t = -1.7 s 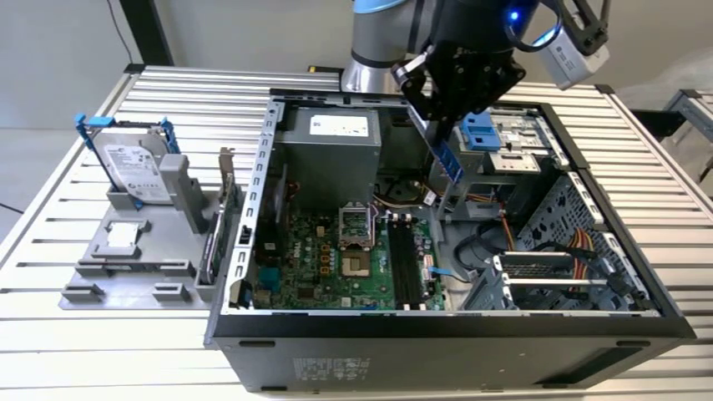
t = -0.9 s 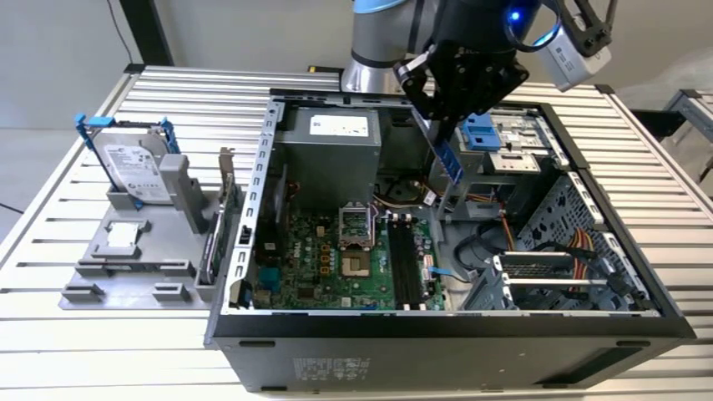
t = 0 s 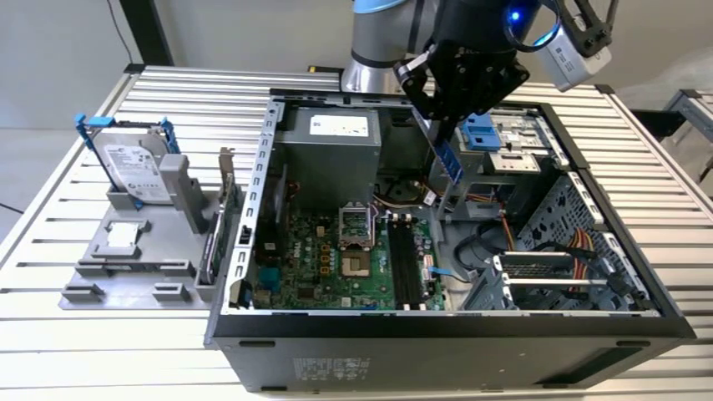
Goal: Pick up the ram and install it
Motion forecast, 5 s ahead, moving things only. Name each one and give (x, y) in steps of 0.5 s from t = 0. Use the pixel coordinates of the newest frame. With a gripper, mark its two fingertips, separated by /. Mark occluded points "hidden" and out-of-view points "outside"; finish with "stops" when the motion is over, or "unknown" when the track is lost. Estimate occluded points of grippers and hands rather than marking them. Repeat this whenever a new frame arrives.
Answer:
blue RAM stick: (437, 143) (437, 143) (438, 143) (441, 144) (445, 146) (449, 150) (451, 156) (453, 159) (454, 162) stops
gripper: (438, 141)/(438, 141) (438, 141)/(438, 141) (438, 141)/(438, 141) (442, 142)/(442, 142) (447, 143)/(447, 143) (450, 147)/(450, 147) (452, 152)/(452, 152) (454, 156)/(454, 156) (455, 159)/(455, 159) stops

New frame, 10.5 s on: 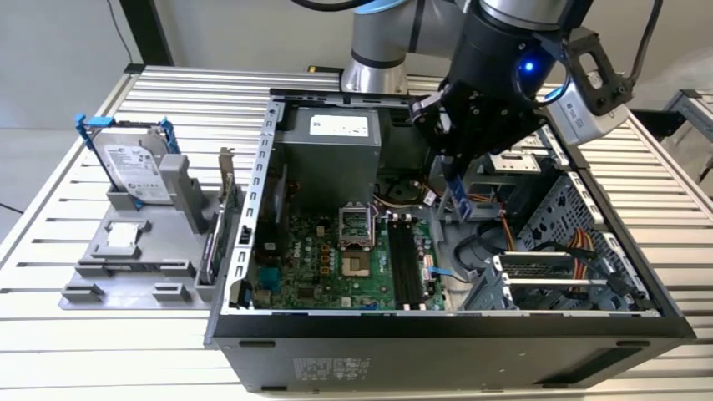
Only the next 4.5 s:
blue RAM stick: (450, 177) (450, 179) (450, 180) (449, 182) (448, 184) (447, 187) (446, 189) (446, 192) stops
gripper: (452, 175)/(452, 175) (451, 175)/(451, 175) (451, 177)/(451, 177) (450, 179)/(450, 179) (449, 181)/(449, 181) (449, 183)/(449, 183) (448, 185)/(448, 185) (447, 187)/(447, 187) stops

